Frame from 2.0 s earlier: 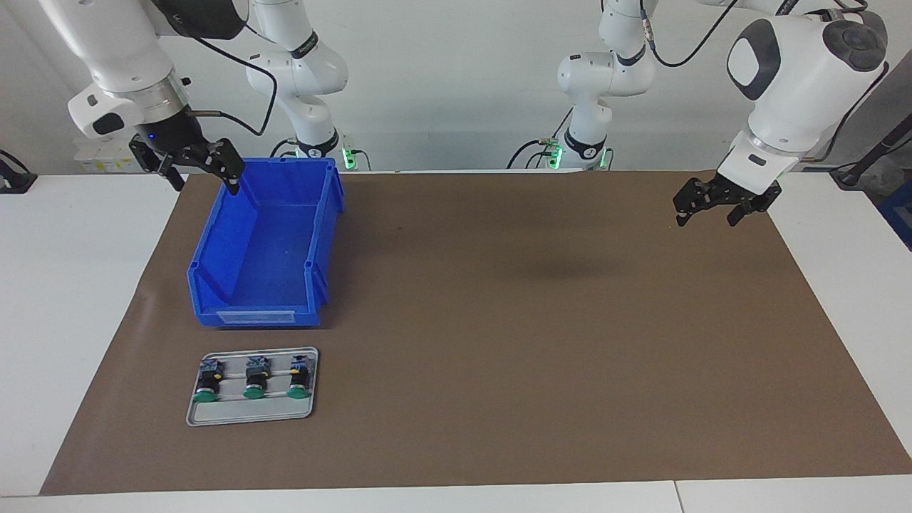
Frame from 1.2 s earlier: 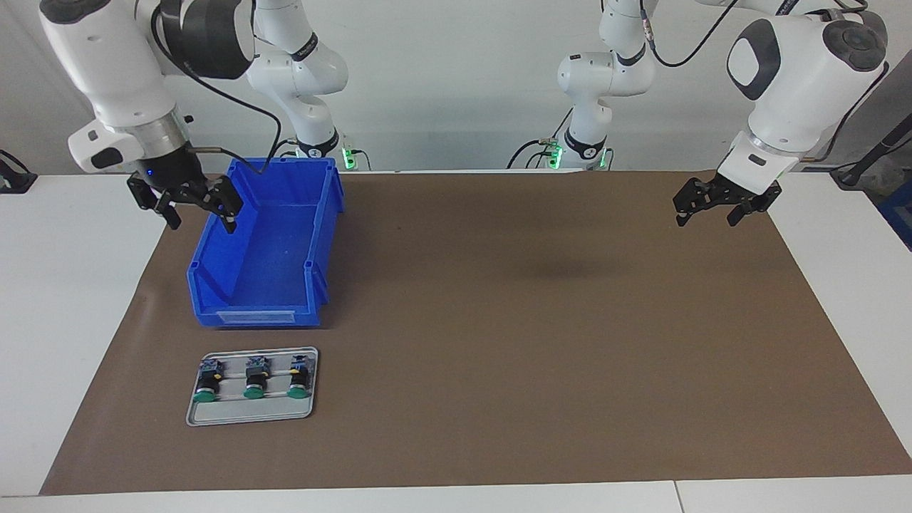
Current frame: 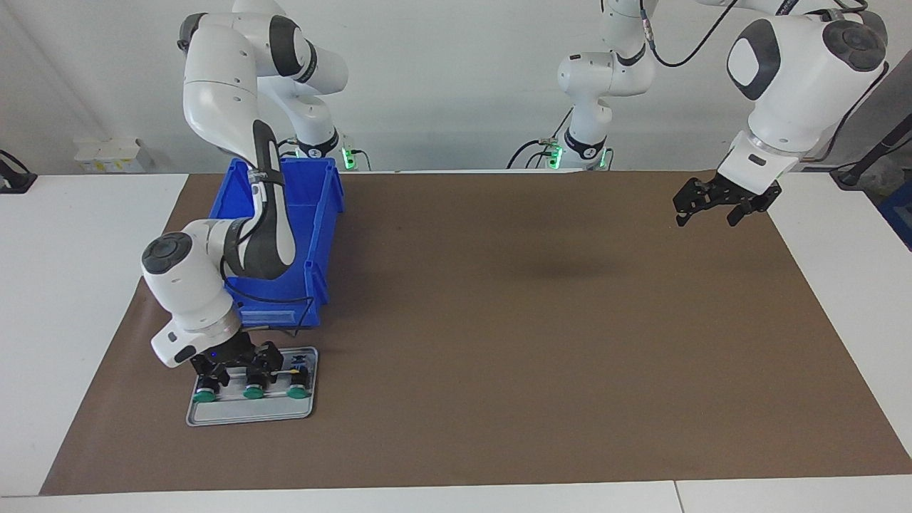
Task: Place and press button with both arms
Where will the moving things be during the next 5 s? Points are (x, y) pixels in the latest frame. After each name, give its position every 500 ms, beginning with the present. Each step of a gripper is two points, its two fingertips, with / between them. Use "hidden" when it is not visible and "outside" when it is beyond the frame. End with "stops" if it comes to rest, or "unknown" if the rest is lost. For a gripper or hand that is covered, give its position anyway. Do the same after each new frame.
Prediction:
green-capped push button: (256, 378) (256, 378) (250, 380) (246, 377) (274, 355) (361, 329) (449, 303) (517, 284) (532, 284) stops
robot's left gripper: (684, 221)/(731, 221) (684, 221)/(731, 221) (684, 221)/(731, 221) (684, 221)/(731, 221) (684, 221)/(731, 221) (683, 221)/(730, 220) (671, 215)/(720, 216) (664, 215)/(714, 217) (637, 233)/(686, 244) (620, 250)/(666, 271) (585, 274)/(621, 301)
robot's right gripper: (227, 382)/(272, 379) (234, 376)/(275, 373) (244, 378)/(264, 375) (232, 377)/(252, 378) (274, 346)/(287, 358) (386, 312)/(392, 328) (475, 282)/(478, 297) (521, 281)/(524, 294) (533, 282)/(537, 294) (536, 275)/(544, 296) (505, 265)/(522, 292)

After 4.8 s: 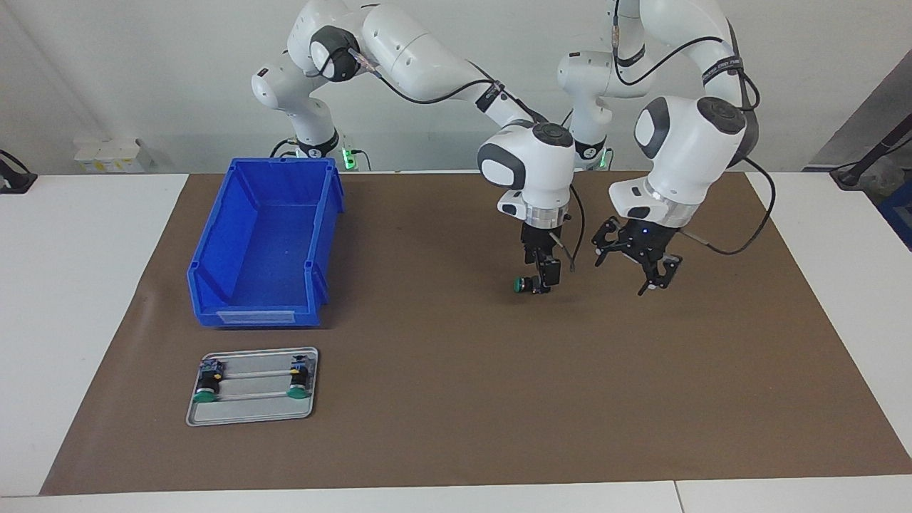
robot's left gripper: (602, 265)/(642, 291) (562, 274)/(591, 303) (525, 279)/(546, 309) (520, 277)/(539, 308) (515, 268)/(531, 299) (518, 265)/(532, 296) (517, 272)/(529, 299) (513, 273)/(524, 299) (516, 280)/(523, 294) (517, 282)/(523, 295) (533, 286)/(542, 299)
robot's right gripper: (530, 265)/(544, 292) (454, 261)/(475, 287) (345, 276)/(376, 300) (235, 248)/(275, 265) (188, 204)/(234, 215) (185, 174)/(236, 182) (198, 180)/(250, 186) (186, 171)/(239, 175) stops

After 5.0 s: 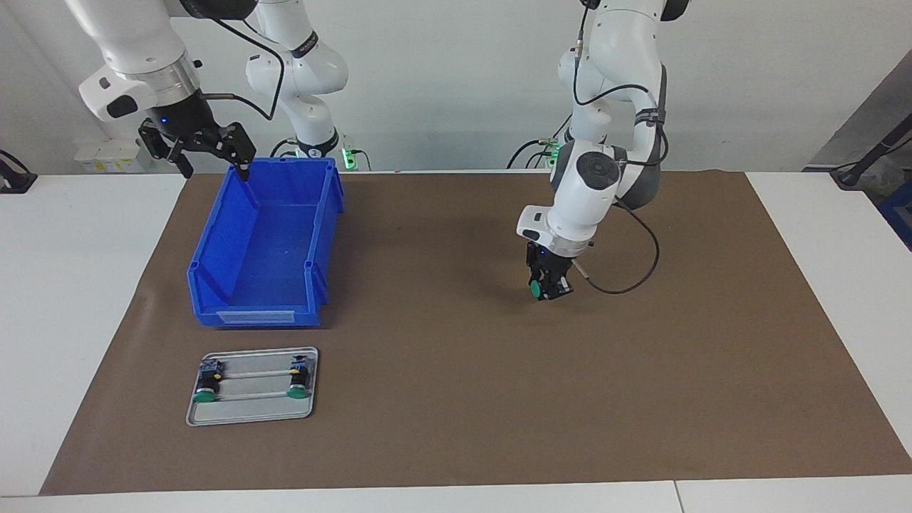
green-capped push button: (547, 286) (611, 285) (629, 279) (645, 272) (637, 266) (588, 266) (574, 276) (589, 298) (594, 313) (556, 294) (539, 272)
robot's left gripper: (534, 286)/(543, 299) (590, 282)/(602, 296) (658, 273)/(668, 289) (653, 265)/(663, 280) (625, 259)/(633, 273) (578, 257)/(584, 272) (563, 270)/(571, 284) (591, 284)/(601, 298) (592, 311)/(603, 325) (543, 286)/(551, 300) (535, 264)/(541, 279)

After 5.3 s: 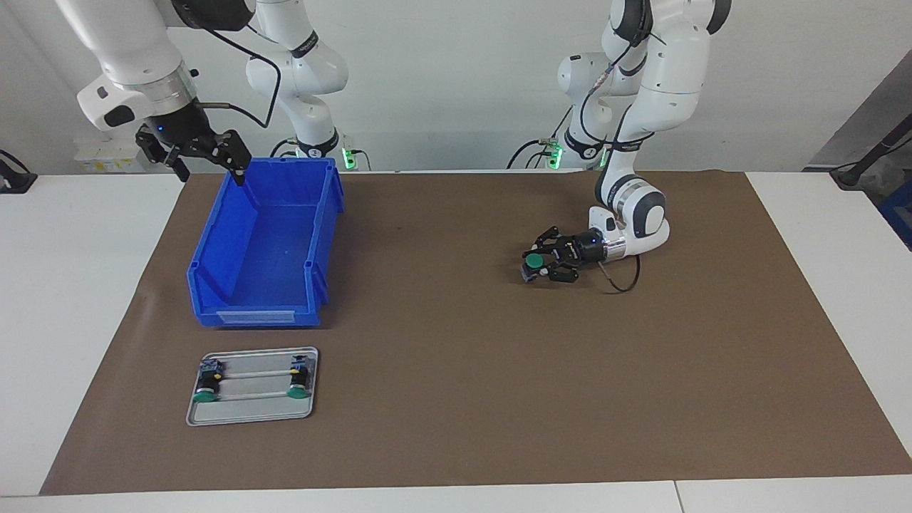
robot's left gripper: (525, 259)/(531, 273) (520, 255)/(525, 269) (519, 256)/(524, 269) (519, 255)/(524, 269) (520, 255)/(525, 269) (521, 253)/(528, 273) (521, 248)/(531, 276) (522, 246)/(534, 278) (540, 240)/(549, 274) (583, 238)/(589, 276) (630, 217)/(637, 261)

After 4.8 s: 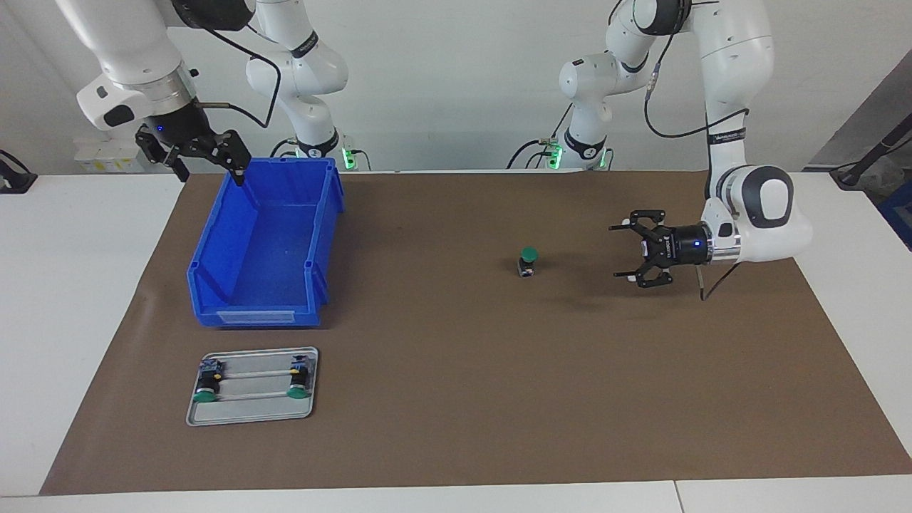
robot's left gripper: (610, 232)/(615, 274) (641, 185)/(657, 232) (563, 195)/(604, 220) (529, 223)/(555, 228) (526, 247)/(526, 247) (527, 250)/(528, 250) (526, 253)/(527, 253) (523, 254)/(524, 254) (525, 251)/(525, 251) (572, 240)/(574, 240) (695, 226)/(705, 227)
robot's right gripper: (187, 177)/(238, 182) (187, 177)/(238, 182) (187, 177)/(238, 182) (187, 177)/(238, 182) (187, 177)/(238, 182) (187, 177)/(238, 181) (187, 177)/(238, 181) (187, 177)/(238, 181) (187, 177)/(238, 181) (187, 177)/(238, 181) (233, 189)/(285, 190)

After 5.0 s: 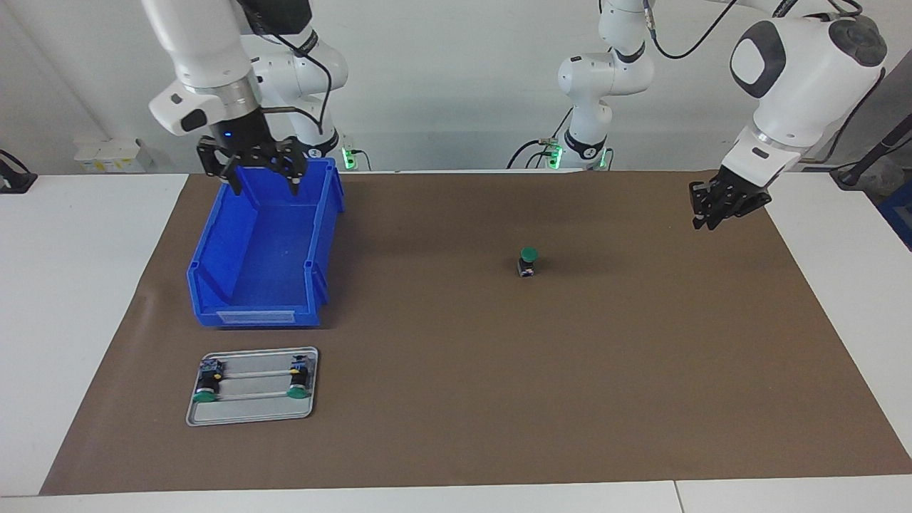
green-capped push button: (527, 262) (527, 262) (527, 262) (527, 262) (527, 262) (528, 263) (486, 269) (360, 271) (281, 265) (266, 271) (273, 272)
robot's left gripper: (696, 226)/(707, 226) (693, 194)/(728, 197) (655, 207)/(701, 210) (650, 208)/(695, 212) (657, 206)/(700, 208) (661, 201)/(705, 203) (660, 201)/(707, 204) (670, 196)/(720, 200) stops
robot's right gripper: (236, 190)/(289, 191) (405, 226)/(451, 222) (496, 253)/(537, 246) (511, 259)/(548, 252) (511, 264)/(545, 256) (520, 265)/(533, 262) (489, 273)/(504, 272) (355, 271)/(373, 272) (263, 261)/(280, 260) (260, 272)/(275, 271) (268, 273)/(283, 272)

